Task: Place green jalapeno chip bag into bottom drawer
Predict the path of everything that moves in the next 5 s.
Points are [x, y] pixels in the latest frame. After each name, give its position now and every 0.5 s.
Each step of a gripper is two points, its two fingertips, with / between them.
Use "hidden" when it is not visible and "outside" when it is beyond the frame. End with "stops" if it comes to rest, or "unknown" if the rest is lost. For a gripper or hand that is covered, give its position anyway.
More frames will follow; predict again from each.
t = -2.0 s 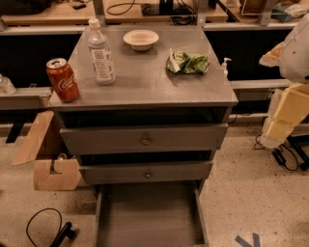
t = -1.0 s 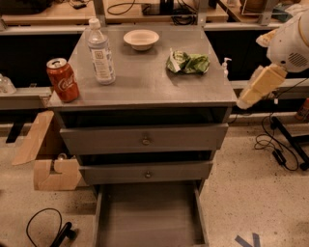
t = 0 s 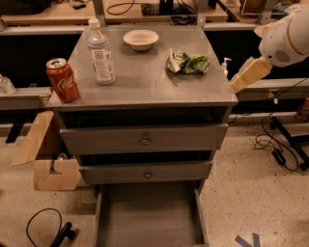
green jalapeno chip bag: [188, 63] [188, 63] [188, 63] [188, 63] [188, 63] [186, 62] [184, 60] [183, 59] [182, 59] [189, 50] [198, 49]
robot gripper: [230, 90]/[232, 82] [223, 78]/[224, 71] [205, 67]/[207, 61] [191, 64]/[194, 58] [183, 70]/[186, 62] [180, 70]/[184, 60] [181, 65]/[183, 59] [180, 64]/[182, 58] [180, 63]/[182, 58] [190, 53]/[192, 48] [202, 52]/[204, 45]

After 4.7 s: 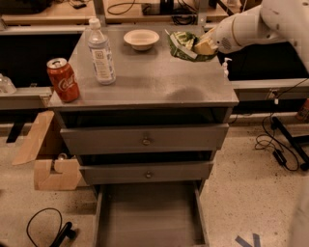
green jalapeno chip bag: [191, 47] [202, 50] [206, 69] [204, 90] [197, 104] [204, 144] [208, 165] [204, 175] [187, 190] [175, 202] [171, 204]
robot gripper: [194, 49]/[195, 44] [207, 54]/[208, 46] [211, 71]/[212, 63] [209, 92]/[210, 84] [201, 107]/[203, 98] [209, 148]/[211, 139] [214, 169]/[216, 159] [209, 179]/[211, 171] [191, 193]/[193, 186] [178, 205]/[180, 198] [173, 206]/[175, 200]

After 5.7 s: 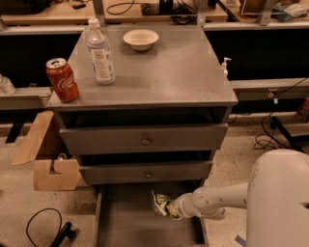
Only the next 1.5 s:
green jalapeno chip bag: [166, 206] [165, 206] [163, 219] [161, 233]
robot gripper: [167, 208]/[168, 203] [166, 208]/[168, 203] [160, 214]/[165, 206] [155, 220]/[163, 209]

